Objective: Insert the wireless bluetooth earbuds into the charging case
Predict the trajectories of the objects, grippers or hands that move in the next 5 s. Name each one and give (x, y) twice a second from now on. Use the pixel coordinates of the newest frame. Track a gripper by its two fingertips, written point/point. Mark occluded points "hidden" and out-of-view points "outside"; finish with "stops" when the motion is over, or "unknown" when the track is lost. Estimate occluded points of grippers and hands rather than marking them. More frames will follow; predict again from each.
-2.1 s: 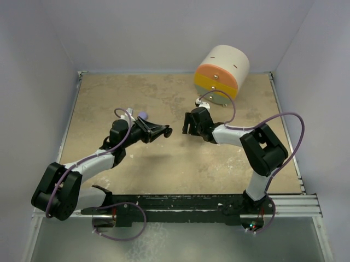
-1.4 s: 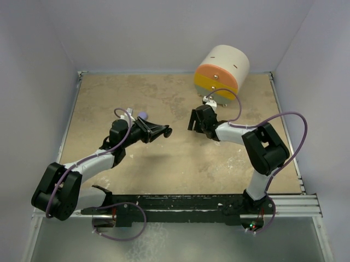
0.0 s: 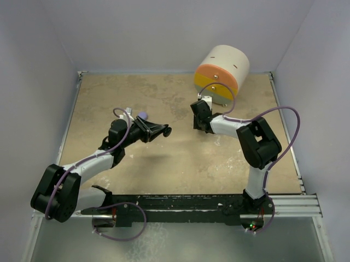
black round charging case: (167, 132) (167, 132) (167, 132) (167, 132) (167, 132) (167, 132) (167, 131) (168, 127) (172, 121) (175, 119) (175, 118)
robot's left gripper: (164, 129)/(164, 126) (164, 129)/(164, 126) (163, 129)/(164, 126) (163, 129)/(164, 126) (163, 128)/(164, 126) (163, 128)/(163, 126) (163, 130)/(163, 127) (164, 124)/(165, 122) (168, 118)/(168, 116) (171, 117)/(171, 115) (172, 116)/(172, 114)
robot's right gripper: (199, 125)/(205, 125) (199, 125)/(204, 125) (198, 127)/(203, 127) (197, 127)/(202, 126) (198, 126)/(201, 126) (199, 126)/(201, 126) (192, 115)/(195, 115) (186, 101)/(188, 101) (180, 106)/(182, 106) (174, 108)/(175, 108) (174, 108)/(175, 108)

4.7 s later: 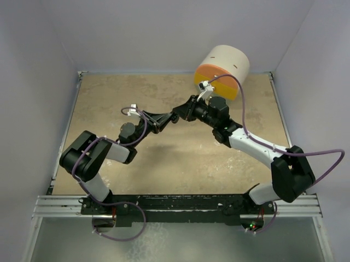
black round charging case: (175, 118) (175, 117) (176, 116) (176, 116) (176, 115) (172, 111) (170, 112) (169, 114) (162, 120) (160, 124) (169, 120)
robot's left gripper: (172, 116)/(171, 114) (172, 114)/(172, 112) (173, 114)/(172, 112) (173, 113)/(172, 111) (171, 113)/(171, 111) (165, 103)/(165, 100) (166, 113)/(166, 110) (166, 114)/(166, 111) (160, 120)/(161, 116) (152, 128)/(154, 125) (167, 115)/(170, 112)
robot's right gripper: (174, 108)/(175, 108) (174, 108)/(175, 108) (174, 110)/(176, 110) (175, 110)/(178, 110) (182, 102)/(191, 102) (177, 121)/(195, 118) (168, 120)/(186, 116) (166, 119)/(184, 115) (178, 115)/(196, 115) (181, 116)/(199, 117) (183, 120)/(201, 120)

